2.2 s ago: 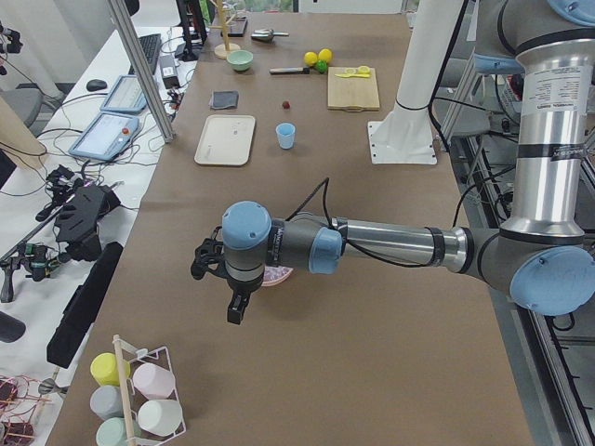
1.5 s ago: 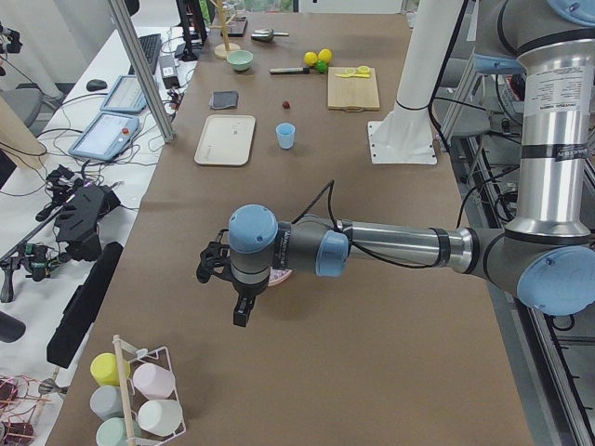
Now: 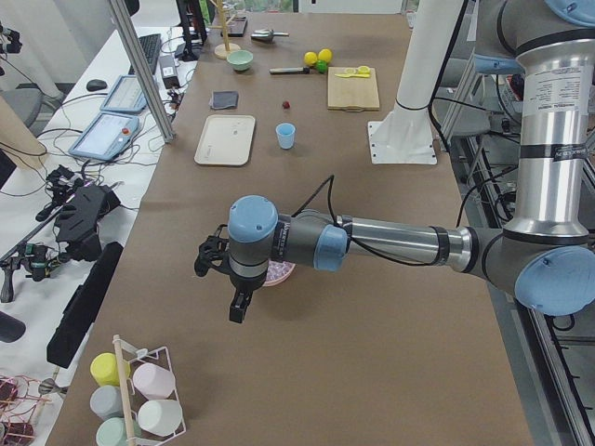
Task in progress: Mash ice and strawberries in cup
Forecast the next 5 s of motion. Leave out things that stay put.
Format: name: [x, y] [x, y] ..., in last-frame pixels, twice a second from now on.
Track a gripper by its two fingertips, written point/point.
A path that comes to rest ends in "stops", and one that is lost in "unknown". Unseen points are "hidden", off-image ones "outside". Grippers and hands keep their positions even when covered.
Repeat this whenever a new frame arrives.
robot's left gripper: [239, 318]/[252, 285] [239, 314]/[252, 282] [240, 312]/[253, 280] [242, 311]/[256, 280] [239, 294]/[255, 265] [244, 271]/[259, 246] [255, 263]/[266, 241] [260, 267]/[271, 247] [263, 271]/[275, 251] [264, 272]/[276, 254] [262, 267]/[276, 251]

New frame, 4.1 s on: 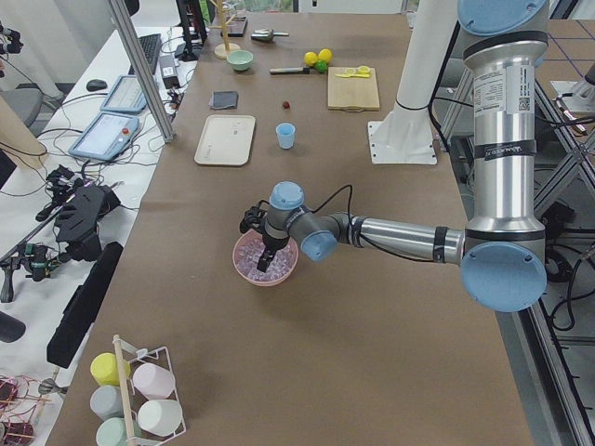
clear ice cube: [266, 270] [266, 270] [266, 270] [266, 270] [266, 270] [266, 270] [266, 270] [266, 268] [267, 265] [264, 242] [258, 200]
robot's left gripper: [264, 272]/[275, 252] [264, 271]/[276, 254] [262, 268]/[277, 252] [262, 270]/[276, 255] [264, 273]/[277, 260] [266, 273]/[275, 263] [265, 276]/[278, 262] [267, 274]/[275, 264] [267, 268]/[272, 262] [265, 256]/[270, 251] [252, 207]/[256, 201]

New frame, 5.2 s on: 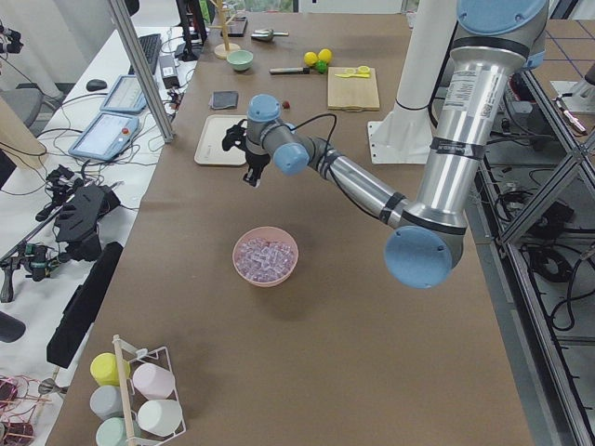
clear ice cube: [256, 185] [266, 162] [275, 140] [283, 124] hidden hidden hidden hidden hidden hidden hidden
robot's left gripper: [253, 185]/[256, 180] [272, 137]/[275, 132] [283, 121]/[285, 116] [283, 125]/[285, 120] [275, 130]/[283, 116] [262, 154]/[275, 140] [258, 190]/[278, 180] [252, 234]/[277, 226] [255, 265]/[279, 256] [259, 274]/[280, 265] [261, 279]/[280, 270]
robot's right gripper: [315, 4]/outside [315, 4]/outside [315, 4]/outside [315, 4]/outside [314, 2]/outside [310, 2]/outside [309, 6]/[307, 2] stops

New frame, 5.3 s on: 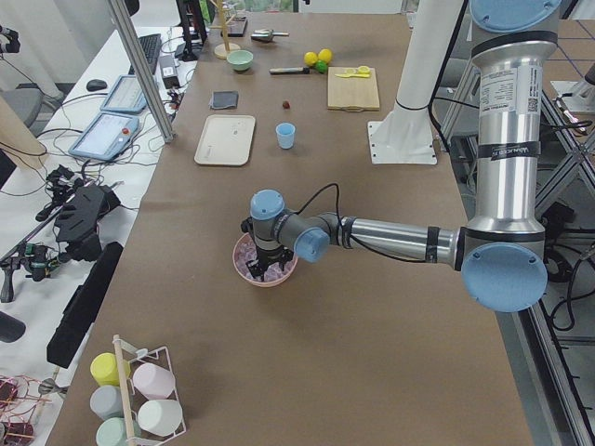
clear ice cube: [270, 276] [269, 276] [269, 277] [268, 268] [264, 236] [272, 194] [282, 151] [287, 127] hidden hidden hidden
robot's left gripper: [262, 279]/[280, 271] [263, 280]/[280, 272] [264, 282]/[276, 277] [263, 278]/[270, 275] [259, 241]/[266, 237] [260, 184]/[265, 179] [281, 141]/[284, 136] [291, 125]/[293, 120] [286, 128]/[289, 123] [282, 131]/[290, 117] [267, 151]/[277, 134]

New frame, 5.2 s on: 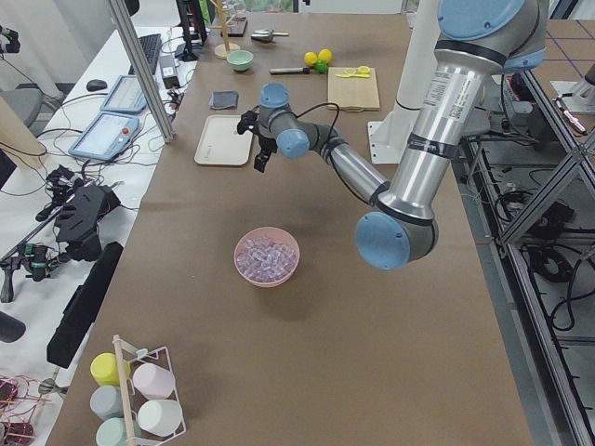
clear ice cube: [271, 271] [271, 271] [271, 271] [271, 271] [271, 271] [271, 259] [271, 227] [271, 194] [276, 170] [281, 147] [284, 128]
robot's left gripper: [261, 169]/[273, 152] [253, 232]/[268, 214] [257, 272]/[271, 254] [263, 277]/[276, 259] [268, 276]/[280, 260] [271, 273]/[277, 265] [273, 257]/[277, 252] [266, 198]/[270, 193] [278, 149]/[281, 144] [286, 131]/[288, 126] [285, 127]/[287, 123]
robot's right gripper: [308, 6]/[305, 3] [309, 6]/[306, 3] [309, 6]/[306, 4] [309, 7]/[306, 4] [309, 7]/[307, 4] [309, 7]/[307, 4] [309, 6]/[307, 4] [308, 6]/[306, 3] [299, 9]/[297, 6] [293, 22]/[292, 19] [296, 43]/[292, 38]

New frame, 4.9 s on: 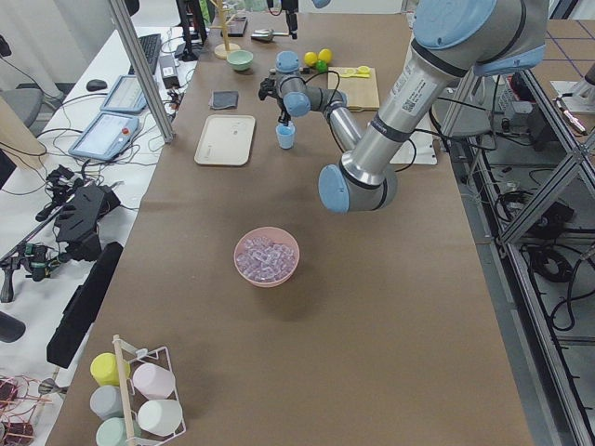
red strawberry: hidden hidden hidden [285, 105] [285, 105] [284, 106] [282, 107] [279, 109] [281, 115] [284, 122] [287, 129]
robot's left gripper: [286, 127]/[288, 122] [280, 130]/[284, 121] [267, 142]/[276, 125] [253, 168]/[263, 149] [244, 207]/[254, 186] [241, 224]/[252, 203] [239, 247]/[252, 224] [235, 265]/[248, 240] [236, 274]/[248, 248] stops
robot's right gripper: [295, 39]/[292, 35] [298, 60]/[294, 54] [295, 83]/[292, 75] [290, 98]/[288, 90] [286, 105]/[285, 96] [286, 108]/[285, 101] [285, 108]/[285, 105] [278, 110]/[278, 107] [280, 116]/[280, 113] [285, 124]/[285, 121] [287, 129]/[288, 124]

